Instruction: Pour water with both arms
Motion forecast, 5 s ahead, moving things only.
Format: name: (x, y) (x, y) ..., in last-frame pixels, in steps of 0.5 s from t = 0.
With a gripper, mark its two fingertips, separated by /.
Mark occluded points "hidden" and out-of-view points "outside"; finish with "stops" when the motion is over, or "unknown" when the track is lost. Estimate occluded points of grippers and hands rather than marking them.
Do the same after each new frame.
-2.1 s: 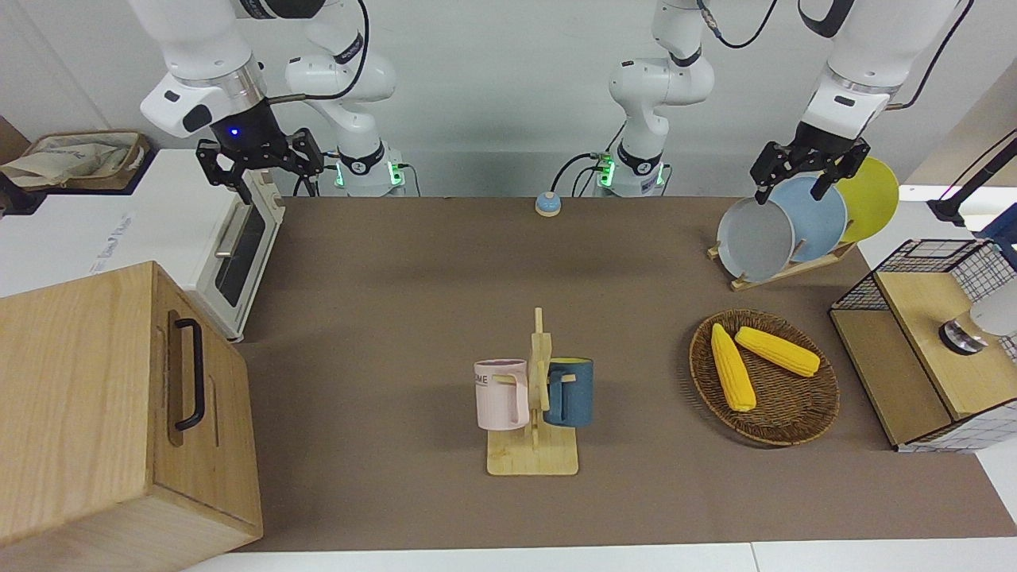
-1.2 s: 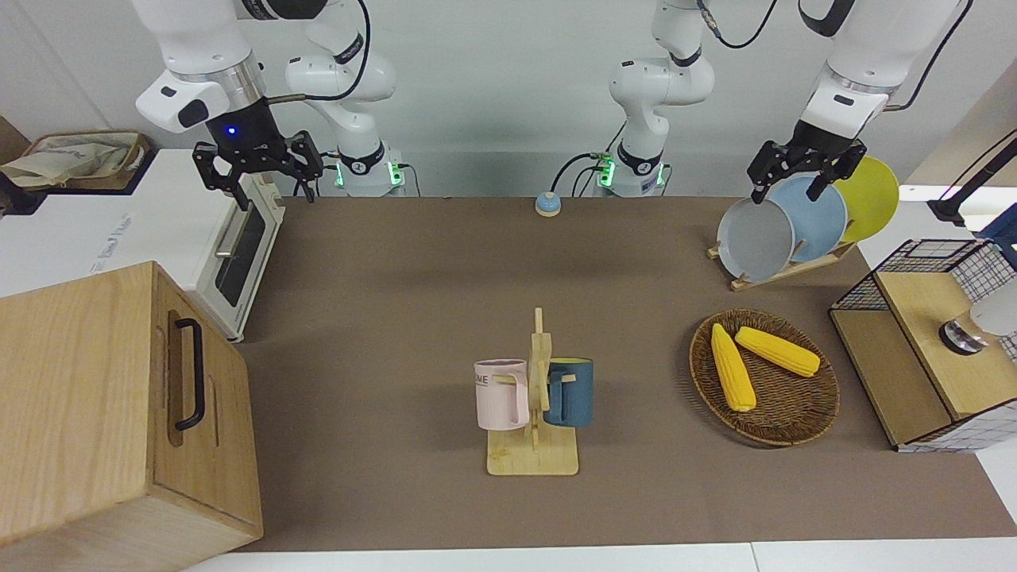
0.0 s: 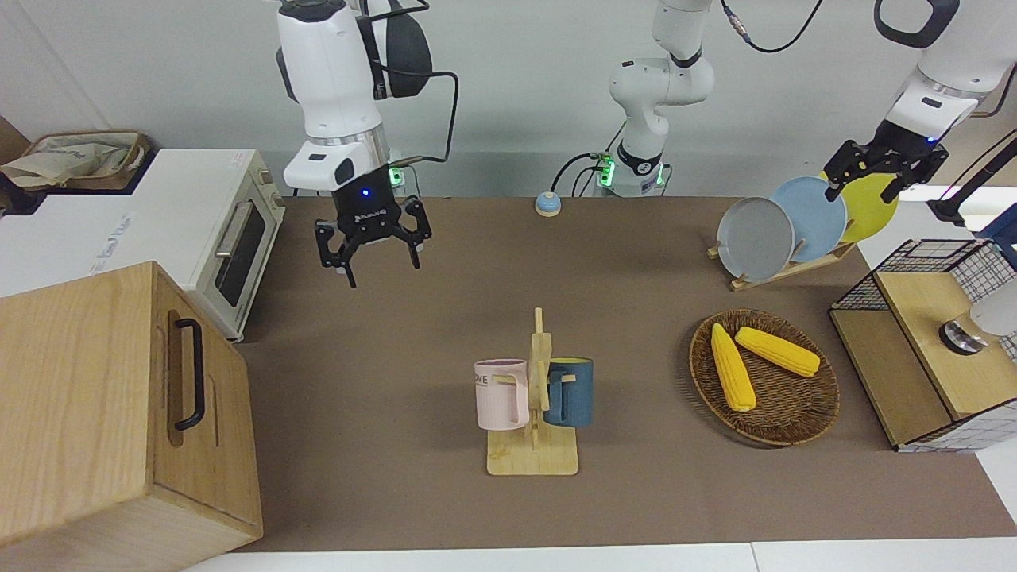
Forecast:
left gripper: (353, 288)/(418, 268) (386, 314)/(444, 292) (412, 335)/(464, 311) (435, 354)/(482, 328) (453, 369)/(492, 344) (462, 379)/(490, 358) (467, 384)/(488, 366) (474, 384)/(484, 373) stops
right gripper: (829, 200)/(885, 202) (868, 205)/(926, 215) (903, 225)/(959, 234) (938, 247)/(989, 253) (960, 271)/(1007, 272) (963, 298)/(1006, 289) (967, 312)/(1005, 298) (967, 316)/(1003, 301) (968, 317)/(1001, 303) stops

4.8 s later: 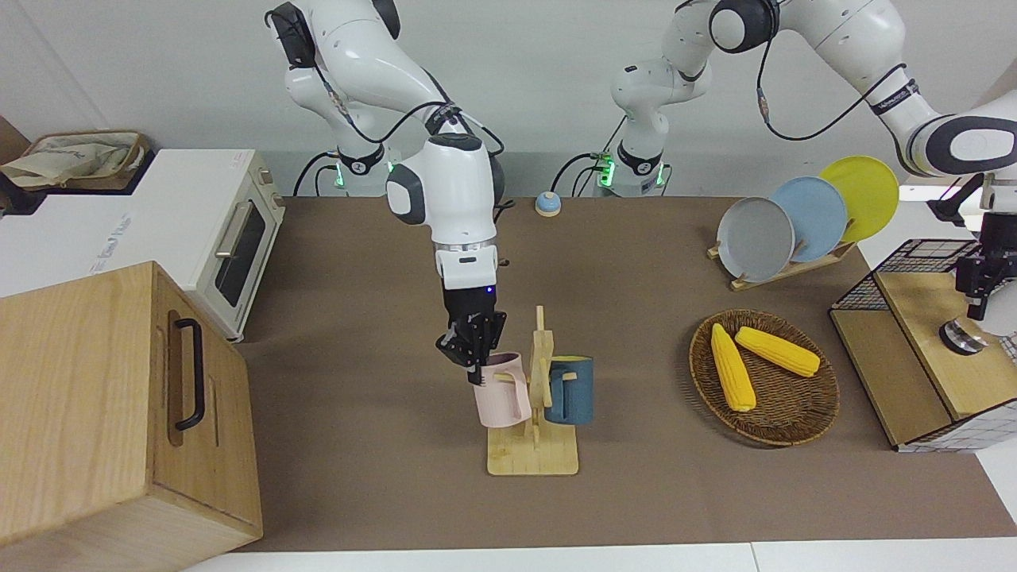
pink mug: (501, 389) (501, 389) (501, 388) (500, 388) (494, 387) (483, 384) (460, 380) (421, 364) (391, 332) (399, 296) (450, 270)
white bottle with steel cap: (992, 316) (992, 317) (993, 318) (994, 318) (995, 319) (998, 316) (1000, 315) (1000, 313) (1000, 303) (993, 278) (955, 249)
left gripper: (475, 384)/(480, 377) (474, 384)/(479, 377) (474, 384)/(479, 377) (473, 384)/(478, 377) (467, 384)/(472, 376) (456, 380)/(461, 373) (433, 374)/(438, 368) (394, 357)/(399, 353) (363, 327)/(368, 322) (369, 293)/(375, 288) (420, 268)/(427, 262)
right gripper: (974, 319)/(1000, 305) (975, 320)/(1000, 306) (975, 321)/(1001, 306) (976, 321)/(1001, 307) (981, 322)/(1004, 308) (987, 319)/(1009, 305) (992, 318)/(1012, 304) (993, 317)/(1014, 303) (995, 307)/(1015, 294) (986, 281)/(1010, 268) (937, 254)/(969, 240)

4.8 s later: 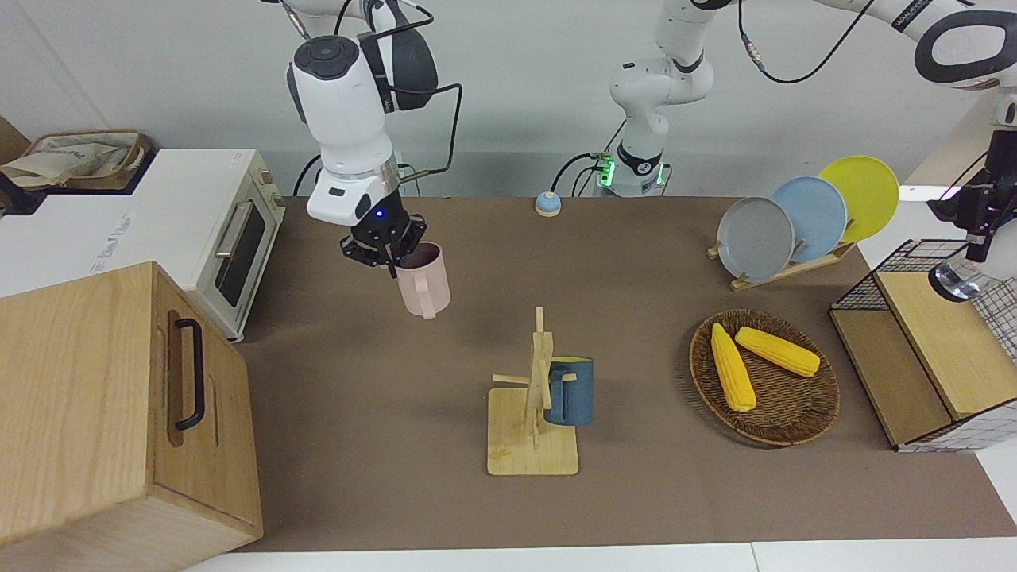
pink mug: (423, 280) (490, 256) (549, 249) (595, 269) (618, 283) (621, 292) (627, 297) stops
white bottle with steel cap: (985, 259) (909, 233) (843, 218) (794, 218) (766, 218) (757, 218) (755, 218) (751, 219) (724, 222) (691, 218) (659, 216)
left gripper: (392, 278)/(399, 272) (461, 253)/(468, 247) (523, 246)/(531, 239) (575, 263)/(583, 257) (601, 276)/(609, 270) (605, 285)/(613, 279) (582, 292)/(626, 284) (576, 291)/(631, 283) (533, 293)/(583, 283) (430, 295)/(483, 280) (325, 278)/(384, 264)
right gripper: (974, 262)/(1003, 249) (881, 242)/(919, 227) (807, 229)/(852, 214) (764, 227)/(810, 218) (738, 226)/(784, 220) (728, 226)/(774, 222) (726, 226)/(773, 222) (722, 226)/(769, 224) (697, 227)/(742, 228) (667, 221)/(710, 226) (639, 218)/(678, 224)

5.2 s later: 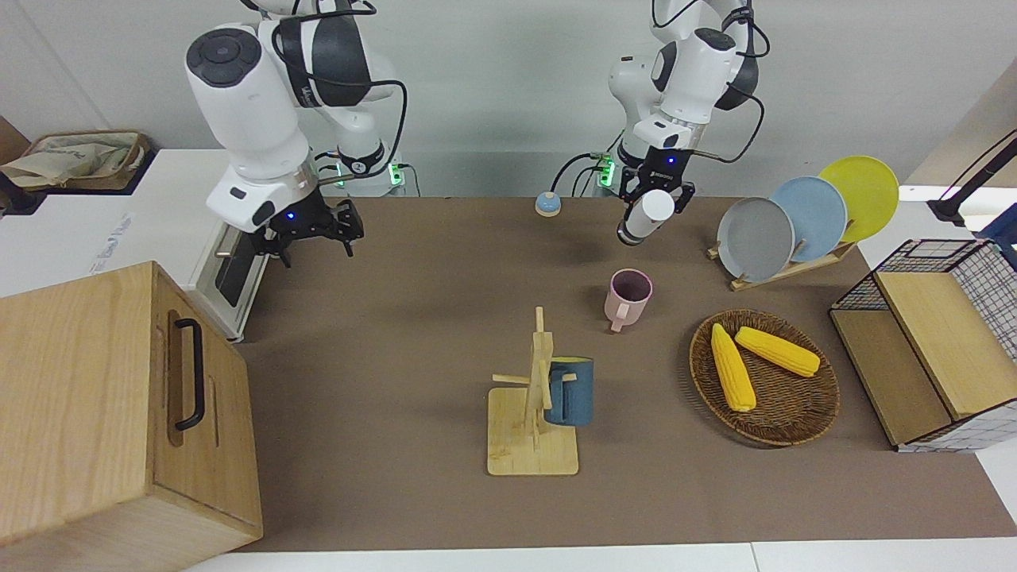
white bottle with steel cap: (647, 216) (643, 229) (641, 239) (643, 246) (644, 248) (645, 248) stops
left gripper: (289, 267)/(351, 256) (270, 253)/(333, 244) (257, 240)/(321, 233) (253, 227)/(318, 222) stops
right gripper: (628, 218)/(666, 224) (624, 230)/(663, 235) (622, 239)/(662, 243) (624, 248)/(664, 246) (625, 249)/(664, 246) (627, 251)/(665, 245) (630, 251)/(667, 243) stops

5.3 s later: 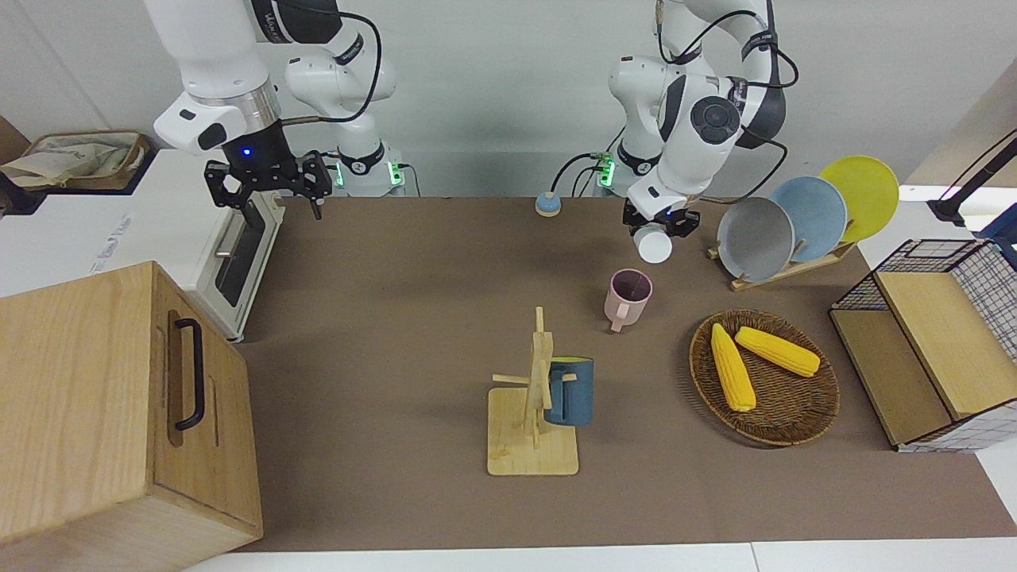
white bottle with steel cap: (651, 241) (653, 238) (654, 237) (676, 230) (735, 227) (804, 226) (872, 224) (941, 230) (973, 252) (989, 273) (996, 294)
right gripper: (634, 245)/(671, 237) (634, 239)/(673, 236) (633, 238)/(675, 239) (652, 234)/(697, 236) (708, 236)/(753, 232) (774, 239)/(818, 228) (839, 241)/(884, 224) (907, 251)/(948, 229) (944, 269)/(983, 249) (973, 280)/(1004, 265) (987, 296)/(1011, 283)

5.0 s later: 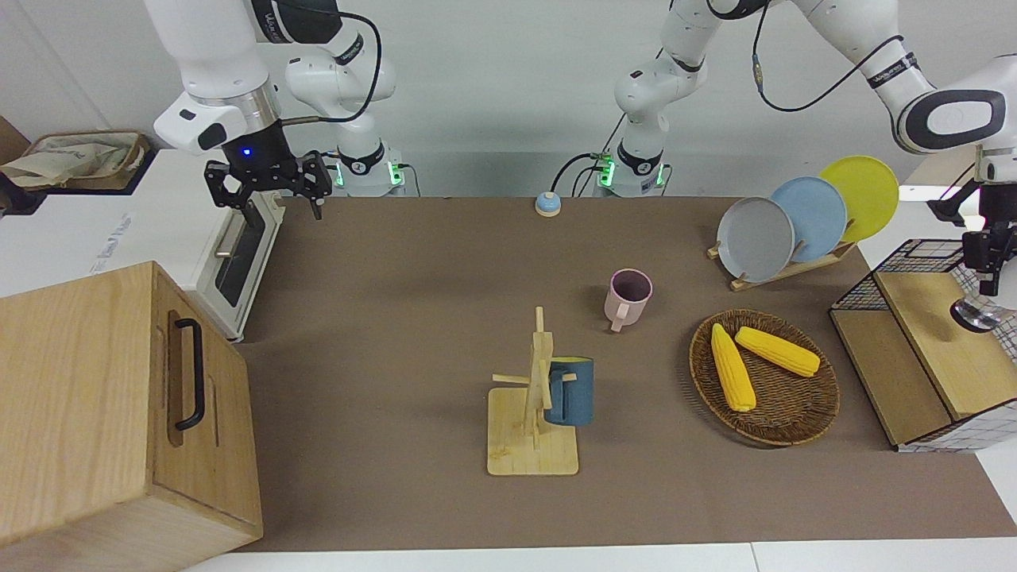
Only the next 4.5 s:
right gripper: (987, 296)/(1011, 283) (980, 307)/(1006, 293) (980, 297)/(1006, 285) (976, 301)/(1003, 288) (973, 306)/(1002, 292) (969, 307)/(1003, 294) (962, 303)/(1007, 292) (950, 286)/(1005, 282) (938, 258)/(992, 260) (907, 239)/(962, 240)

